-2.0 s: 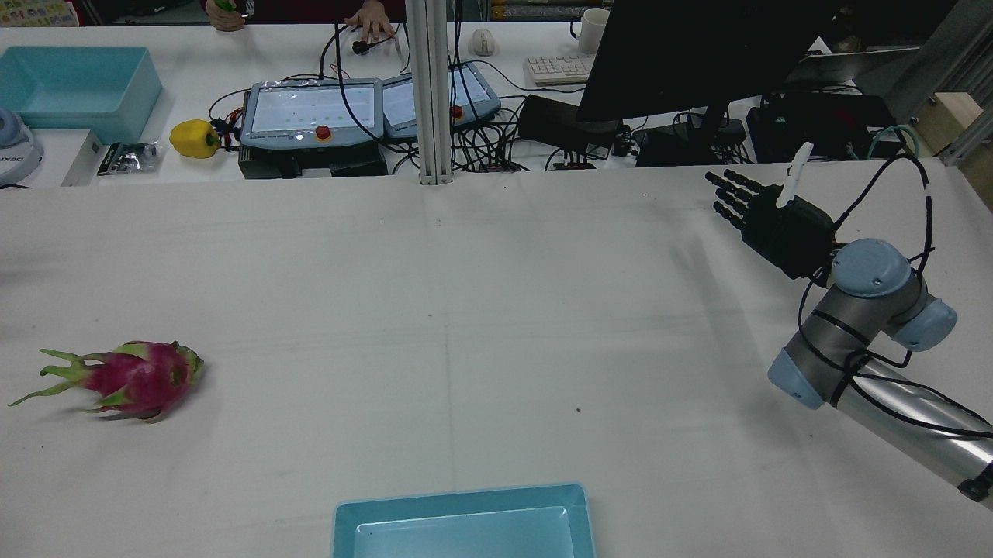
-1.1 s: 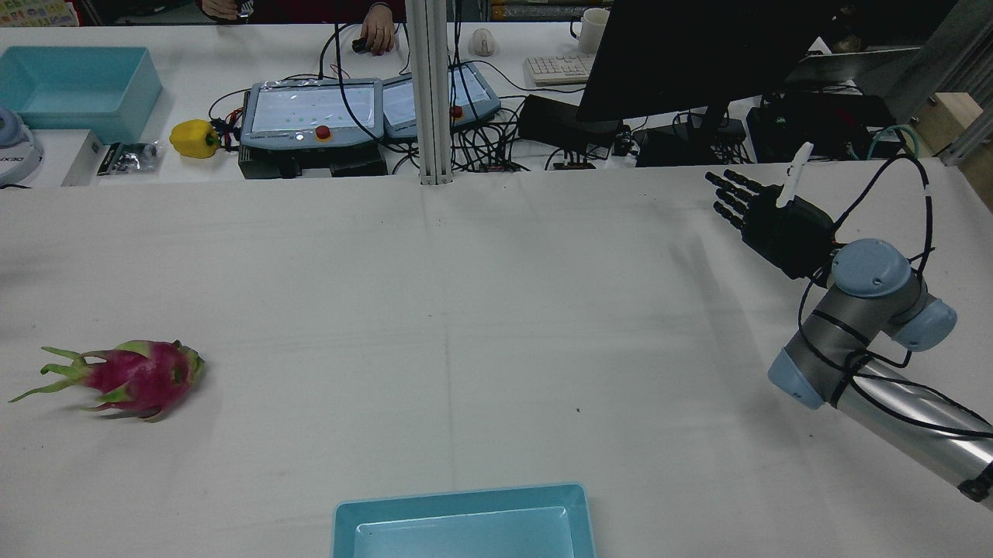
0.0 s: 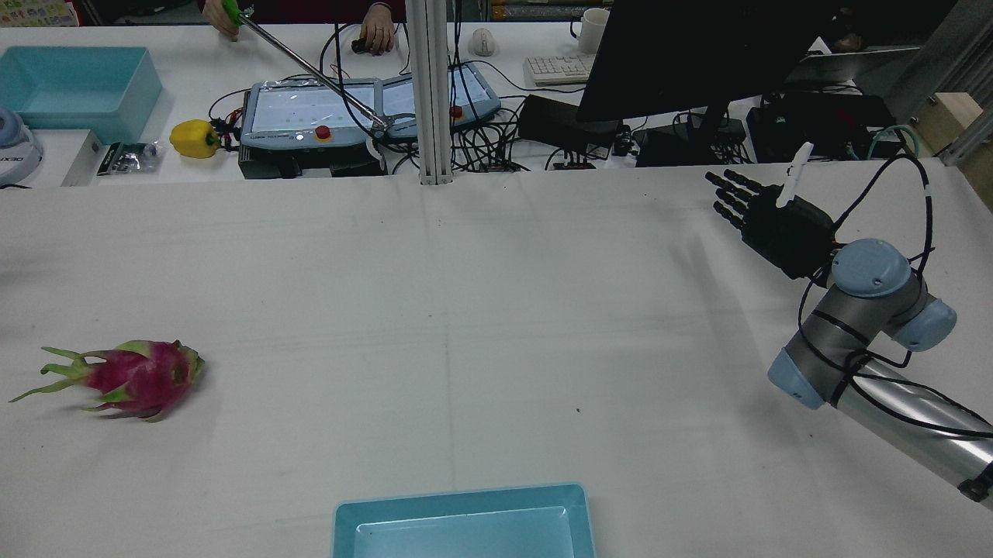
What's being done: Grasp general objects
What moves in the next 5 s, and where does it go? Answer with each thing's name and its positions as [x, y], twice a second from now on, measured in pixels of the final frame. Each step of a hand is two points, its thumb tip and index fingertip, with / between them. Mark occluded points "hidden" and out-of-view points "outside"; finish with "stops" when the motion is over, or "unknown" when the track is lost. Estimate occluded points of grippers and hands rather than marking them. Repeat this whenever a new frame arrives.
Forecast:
human hand on the left: [237, 16]/[234, 33] [241, 18]/[238, 36] [241, 17]/[235, 37] [239, 13]/[226, 35] [249, 12]/[225, 29] [295, 18]/[287, 29] [293, 17]/[287, 28] stops

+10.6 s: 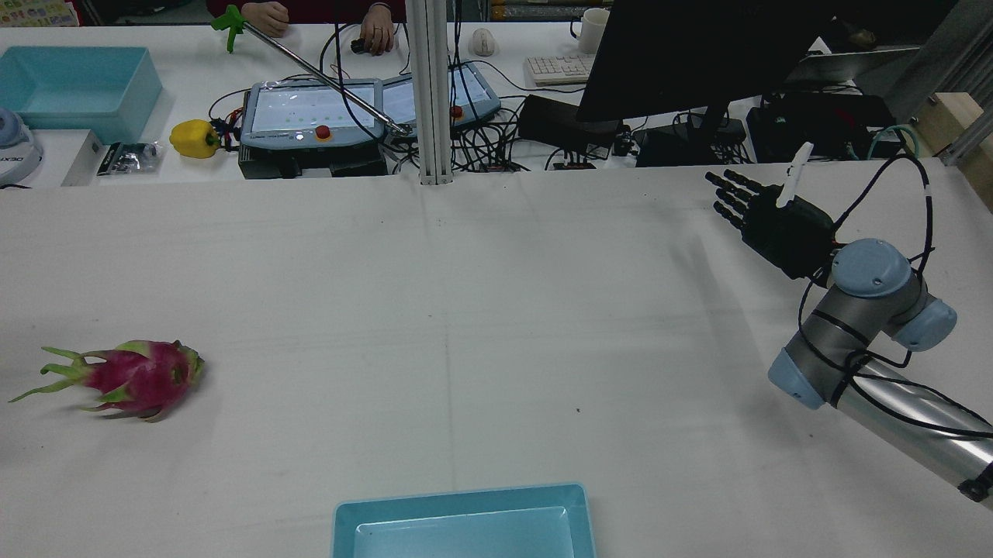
left robot hand (white): outside outside [28, 389]/[104, 279] [53, 397]/[129, 292] [78, 405]/[154, 305] [114, 407]/[183, 314] [143, 403]/[205, 316] [145, 398]/[205, 309] [136, 403]/[199, 313] [121, 409]/[198, 317] [110, 414]/[184, 339]

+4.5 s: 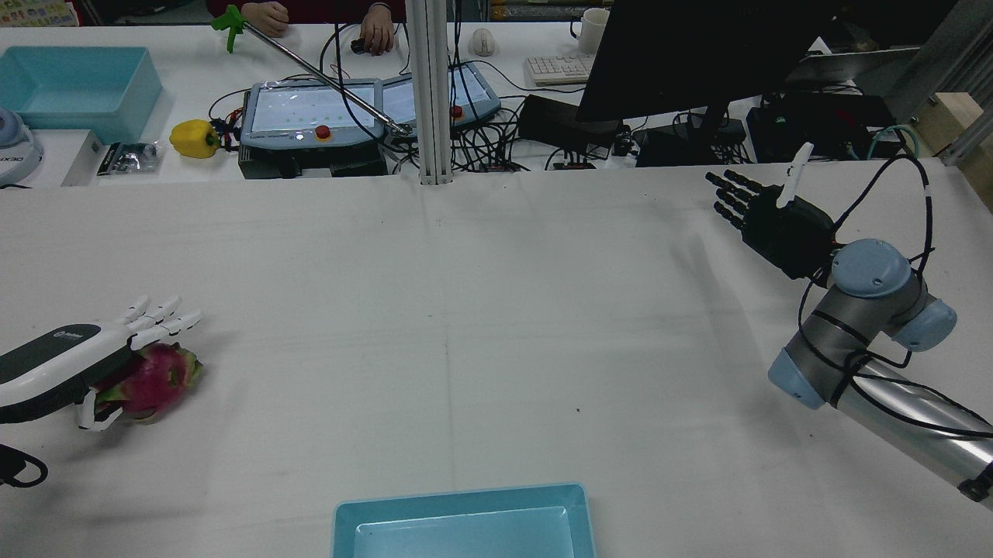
pink dragon fruit: [138, 380] [128, 381] [117, 382] [96, 380] [58, 373] [19, 366] [22, 407] [42, 468] [62, 528] [109, 552] hidden
left robot hand (white): [121, 409]/[199, 316] [110, 414]/[185, 338] [100, 419]/[172, 360] [93, 422]/[163, 374] outside outside outside outside [3, 552]/[20, 536] outside outside

